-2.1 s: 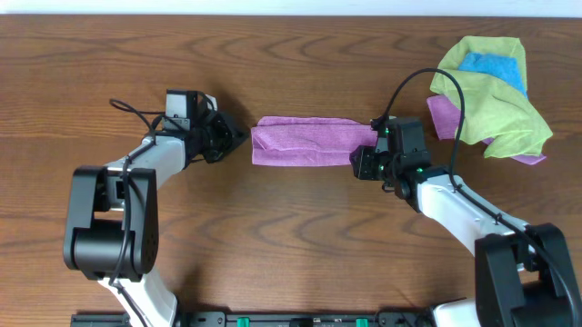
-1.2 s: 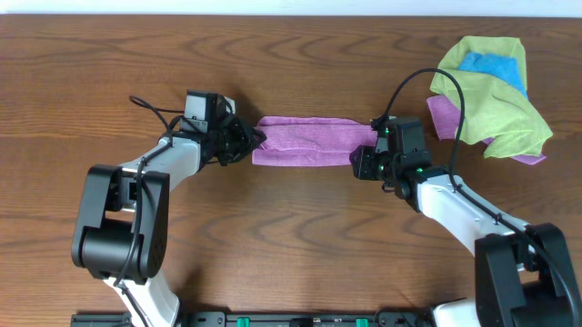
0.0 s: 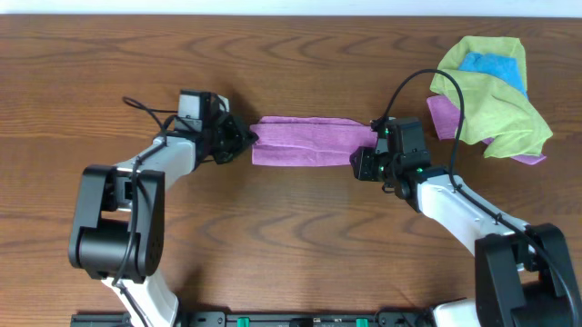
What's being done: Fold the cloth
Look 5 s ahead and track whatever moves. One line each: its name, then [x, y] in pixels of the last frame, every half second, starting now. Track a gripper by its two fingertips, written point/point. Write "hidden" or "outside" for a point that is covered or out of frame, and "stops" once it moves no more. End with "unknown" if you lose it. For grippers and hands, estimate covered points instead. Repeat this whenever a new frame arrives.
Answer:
purple cloth: [313, 142] [312, 143] [312, 143] [312, 143] [312, 143] [312, 143] [312, 143] [311, 143] [308, 140] [299, 139] [290, 139]
robot's left gripper: [256, 138]/[256, 137] [249, 140]/[256, 132] [238, 120]/[239, 119] [261, 121]/[262, 120] [271, 135]/[271, 135] [271, 137]/[271, 136] [274, 142]/[275, 142] [274, 144]/[274, 144] stops
robot's right gripper: [351, 158]/[365, 159] [352, 158]/[364, 159] [352, 151]/[377, 153] [367, 147]/[393, 158] [370, 146]/[394, 158] [367, 145]/[389, 158] [365, 143]/[385, 155] [352, 138]/[365, 146] [354, 133]/[354, 133] [329, 128]/[329, 128] [306, 118]/[306, 118]

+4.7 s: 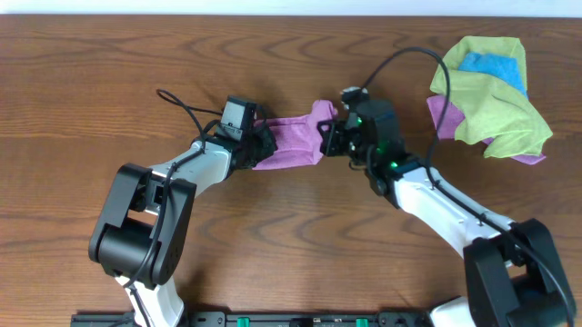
purple cloth: [294, 139] [288, 139] [282, 141] [277, 142] stops
robot's left gripper: [274, 146]/[275, 146] [271, 145]/[271, 145] [238, 127]/[238, 127] [229, 129]/[229, 129] [228, 130]/[228, 130] [215, 128]/[216, 127] [211, 131]/[220, 124] [194, 132]/[207, 118] [193, 137]/[214, 114] [211, 161]/[231, 137] [234, 169]/[255, 147]
robot's right gripper: [318, 123]/[318, 123] [302, 124]/[302, 124] [290, 130]/[290, 130] [278, 140]/[278, 140] [256, 146]/[274, 140] [253, 152]/[269, 146] [251, 163]/[256, 160] [237, 171]/[252, 164] [249, 140]/[273, 131] [324, 148]/[366, 142] [353, 190]/[397, 182]

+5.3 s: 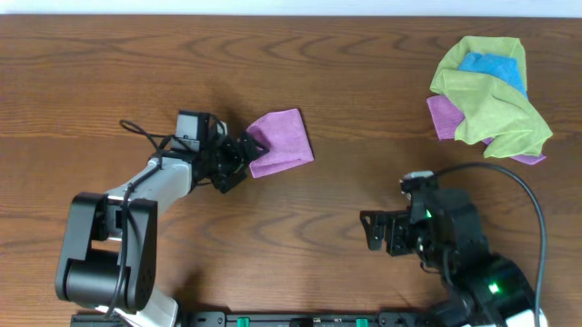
purple cloth: [277, 143] [282, 140] [257, 114] [220, 90] [190, 76] [173, 72] [173, 79] stops
robot's left gripper: [248, 173]/[269, 151] [263, 157]/[275, 144] [259, 138]/[260, 138] [194, 56]/[194, 55] [169, 55]/[169, 54] [175, 75]/[176, 74] [175, 104]/[187, 87] [164, 107]/[186, 77] [182, 64]/[183, 62] [176, 70]/[177, 69] [162, 82]/[163, 81]

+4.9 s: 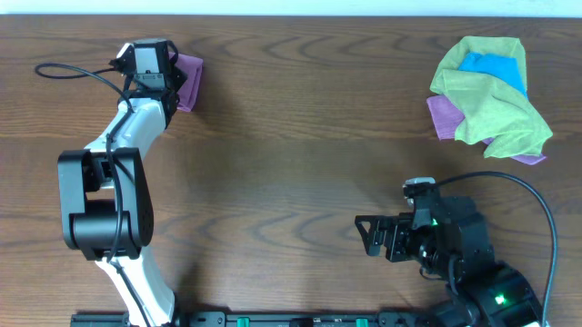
robot's left gripper: [165, 78]/[166, 76] [152, 89]/[153, 88] [149, 96]/[150, 95] [150, 105]/[151, 104] [142, 112]/[154, 103] [117, 124]/[154, 102] [118, 151]/[161, 129] [98, 193]/[147, 168] [85, 251]/[138, 226] [113, 229]/[159, 211] [123, 236]/[169, 223]

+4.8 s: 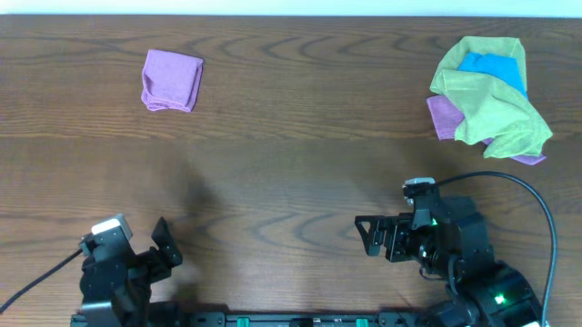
robot's left gripper: [120, 234]/[167, 220] [130, 238]/[175, 227] [136, 241]/[182, 237] [137, 244]/[183, 242] stops
robot's right gripper: [357, 220]/[397, 217] [357, 220]/[397, 217] [357, 220]/[397, 217] [357, 220]/[397, 217] [357, 220]/[397, 217] [386, 206]/[433, 207] [409, 222]/[459, 222] [413, 227]/[462, 228] [419, 231]/[468, 235] [412, 232]/[460, 235] [412, 232]/[459, 235]

